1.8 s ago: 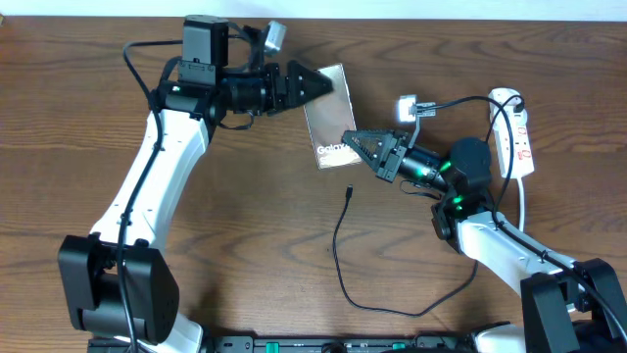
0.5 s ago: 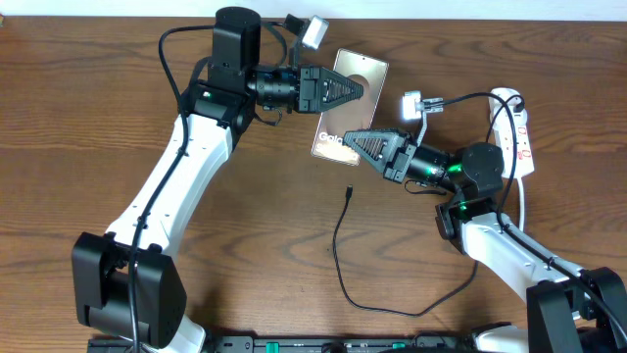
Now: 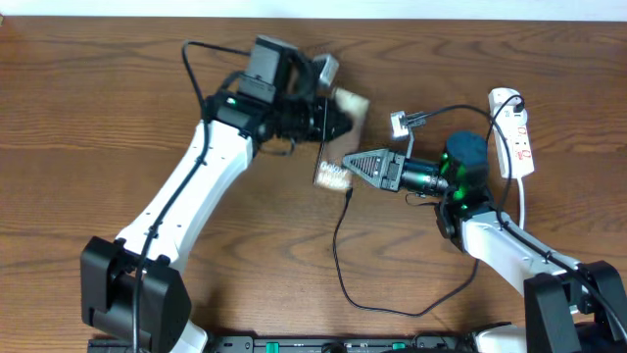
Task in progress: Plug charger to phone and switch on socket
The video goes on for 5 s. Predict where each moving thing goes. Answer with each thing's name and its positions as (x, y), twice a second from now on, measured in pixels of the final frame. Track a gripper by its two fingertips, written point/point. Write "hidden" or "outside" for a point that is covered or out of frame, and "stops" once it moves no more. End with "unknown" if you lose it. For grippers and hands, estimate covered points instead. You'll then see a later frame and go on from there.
Galaxy smartphone: (341, 139) (292, 170) (287, 184) (285, 191) (283, 174) (281, 162) (281, 162) (282, 162) (283, 161) (285, 159) (288, 156)
robot's left gripper: (349, 124)/(351, 124) (296, 147)/(297, 147) (285, 169)/(296, 168) (288, 177)/(289, 177) (297, 160)/(298, 159) (285, 151)/(286, 151) (285, 151)/(286, 151) (285, 152)/(286, 151) (285, 152)/(286, 151) (294, 145)/(295, 144) (298, 144)/(298, 143)
robot's right gripper: (345, 160)/(347, 160) (357, 174)/(377, 180) (354, 205)/(388, 211) (347, 202)/(390, 204) (353, 227)/(398, 239) (342, 203)/(358, 206) (346, 207)/(361, 210) (339, 201)/(358, 205) (330, 205)/(348, 207) (380, 202)/(397, 204) (370, 204)/(387, 208)

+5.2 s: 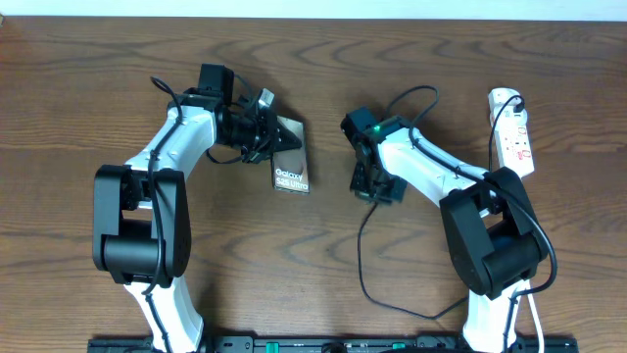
Galaxy smartphone: (289, 155) (291, 148) (292, 141) (298, 127) (301, 119) (302, 118) (302, 118) (301, 120) (301, 121) (301, 121) (300, 112)
robot's left gripper: (298, 145)/(298, 144) (298, 145)/(298, 144) (297, 137)/(298, 136) (305, 113)/(306, 112) (306, 106)/(306, 104) stops
robot's right gripper: (373, 196)/(378, 197) (372, 171)/(392, 174) (361, 172)/(404, 178) (361, 172)/(404, 178) (361, 172)/(404, 178) (361, 172)/(404, 177) (361, 172)/(403, 177) (375, 176)/(383, 177) (378, 176)/(383, 178) (378, 173)/(382, 174) (380, 173)/(380, 173)

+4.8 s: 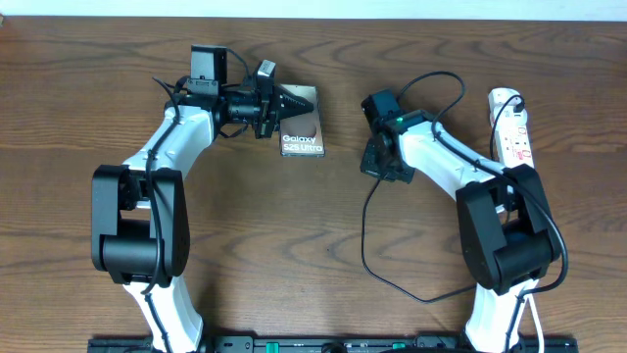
Galaxy smartphone: (301, 121) (298, 100) (300, 86) (310, 80) (316, 79) (316, 80) (316, 80) (316, 79) (316, 76) stops
black charger cable: (434, 230) (435, 230) (427, 226) (416, 217) (411, 212) (409, 210) (408, 209) (407, 207) (404, 206) stops
robot's left gripper: (311, 109)/(311, 108) (306, 95)/(306, 94) (306, 65)/(306, 64) (326, 62)/(326, 61) (327, 64)/(328, 63) (327, 64)/(328, 63) (327, 64)/(328, 63) (327, 64)/(328, 63) (327, 58)/(327, 57) stops
robot's right gripper: (381, 173)/(381, 173) (372, 170)/(372, 170) (346, 177)/(346, 177) (330, 154)/(330, 154) (327, 150)/(327, 150) (327, 150)/(327, 150) (327, 148)/(327, 148) (327, 146)/(327, 146) (325, 141)/(325, 141) stops

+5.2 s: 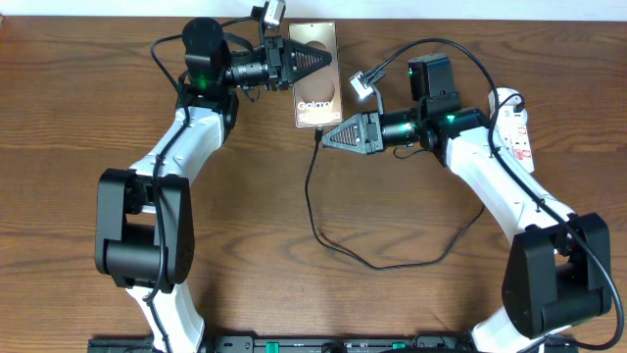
Galaxy smartphone: (315, 75) (315, 77) (301, 76) (270, 67) (262, 66) (260, 66) (260, 67) (261, 68) (268, 73) (289, 90) (315, 110)
black charger cable: (401, 205) (400, 206) (402, 209) (403, 212) (409, 214) (424, 220) (431, 222) (433, 221) (442, 208) (440, 199) (436, 191)
robot's left gripper: (330, 59)/(331, 58) (331, 62)/(331, 61) (325, 65)/(325, 65) (274, 48)/(274, 48) (271, 48)/(271, 48) (271, 48)/(271, 48) (272, 50)/(272, 50) (272, 51)/(272, 50) (274, 52)/(274, 51) (332, 94)/(332, 93) (343, 98)/(343, 98)
robot's right gripper: (324, 139)/(324, 139) (323, 142)/(328, 141) (302, 165)/(320, 157) (286, 170)/(320, 159) (305, 183)/(344, 175) (362, 196)/(405, 198) (365, 163)/(389, 172) (377, 168)/(377, 168) (369, 156)/(369, 156) (372, 137)/(372, 137) (370, 119)/(370, 119)

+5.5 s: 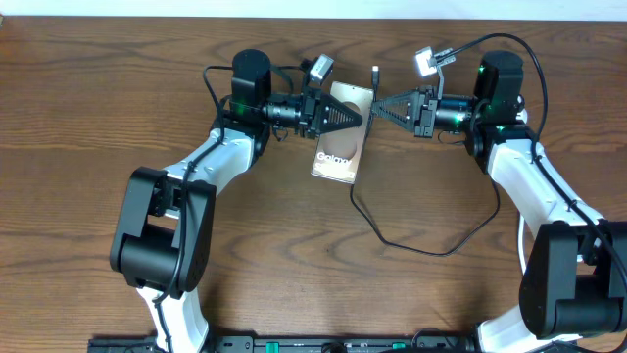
Galaxy smartphone: (343, 132) (351, 140) (349, 141) (347, 144) (347, 146) (347, 134) (335, 133) (360, 163) (375, 182) stops
black charger cable: (431, 183) (436, 184) (430, 188) (420, 192) (419, 193) (423, 194) (424, 193) (427, 187) (431, 186) (435, 192) (439, 198)
robot's left gripper: (362, 122)/(363, 122) (374, 131)/(374, 130) (370, 131)/(371, 130) (368, 134)/(368, 134) (367, 136)/(367, 136) (363, 122)/(364, 122) (348, 122)/(349, 122) (373, 156)/(374, 155) (397, 179)/(398, 179) stops
robot's right gripper: (373, 106)/(373, 106) (370, 106)/(370, 106) (354, 118)/(356, 115) (344, 122)/(349, 119) (346, 121)/(347, 120) (355, 111)/(355, 111) (357, 109)/(357, 109) (347, 90)/(347, 90) (353, 87)/(353, 87) (341, 102)/(363, 93) (373, 106)/(398, 105)

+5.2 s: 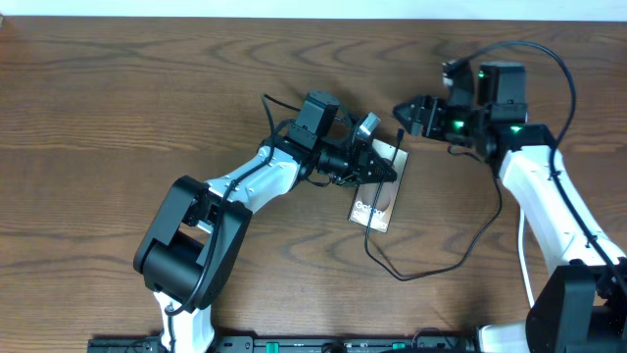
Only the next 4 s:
Galaxy smartphone: (378, 185) (381, 185) (383, 185) (386, 189) (387, 191) (386, 194) (386, 195) (386, 195) (370, 178)
black charger cable: (441, 201) (442, 200) (448, 202) (459, 196) (461, 193) (459, 195) (460, 196) (456, 204) (449, 209)
robot's left gripper: (396, 178)/(397, 178) (400, 175)/(401, 175) (403, 179)/(404, 179) (406, 182)/(406, 182) (408, 185)/(409, 185) (410, 188)/(410, 188) (409, 190)/(409, 190) (409, 190)/(409, 190) (403, 182)/(403, 182)
robot's right gripper: (396, 112)/(421, 119) (400, 134)/(418, 143) (405, 127)/(405, 127) (408, 99)/(408, 99) (411, 94)/(411, 94) (398, 96)/(405, 99) (394, 94)/(413, 104) (420, 117)/(436, 133) (417, 141)/(433, 153)

